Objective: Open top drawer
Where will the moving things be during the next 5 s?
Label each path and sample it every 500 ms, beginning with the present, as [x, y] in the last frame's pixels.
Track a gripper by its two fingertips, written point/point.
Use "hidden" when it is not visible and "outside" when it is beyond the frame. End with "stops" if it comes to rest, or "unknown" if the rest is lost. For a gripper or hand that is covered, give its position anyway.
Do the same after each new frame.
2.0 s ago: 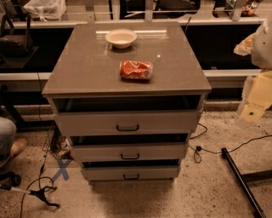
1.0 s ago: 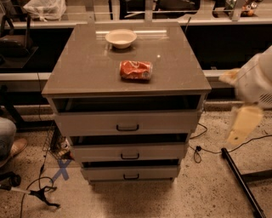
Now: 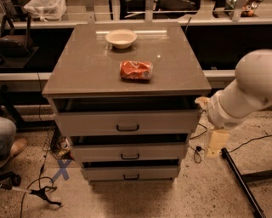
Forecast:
grey drawer with black handle: [128, 116] [128, 116] [128, 116] [128, 116] [128, 116] [128, 116] [128, 117] [128, 120] stops
robot gripper with yellow fingers: [196, 101]/[210, 156] [184, 107]/[202, 159] [173, 109]/[191, 157] [170, 105]/[185, 152] [167, 103]/[180, 148] [167, 105]/[176, 145] [169, 110]/[172, 138] [170, 115]/[173, 138] [172, 120]/[174, 138] [172, 120]/[174, 138] [172, 115]/[176, 142]

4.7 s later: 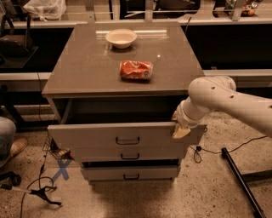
grey drawer with black handle: [128, 123] [128, 122] [128, 122] [128, 122] [128, 123] [128, 125] [128, 129] stops
robot gripper with yellow fingers: [172, 120]/[174, 138] [172, 113]/[177, 145] [171, 110]/[180, 151] [171, 111]/[184, 155] [175, 117]/[186, 153] [178, 124]/[184, 149] [180, 132]/[185, 148] [179, 129]/[183, 144] [179, 129]/[184, 145] [178, 121]/[192, 158] [178, 121]/[194, 164]

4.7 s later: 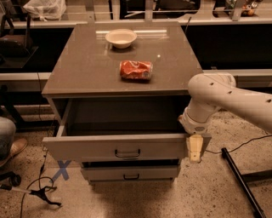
grey drawer with black handle: [128, 129] [128, 129] [128, 129] [127, 130] [127, 134] [127, 140] stops
robot gripper with yellow fingers: [178, 118]/[194, 162] [178, 123]/[193, 165] [178, 128]/[193, 169] [179, 134]/[190, 168] [179, 143]/[184, 158] [183, 153]/[189, 168] [182, 152]/[188, 167] [183, 152]/[189, 167] [183, 146]/[190, 166] [187, 134]/[200, 169] [192, 122]/[210, 172]

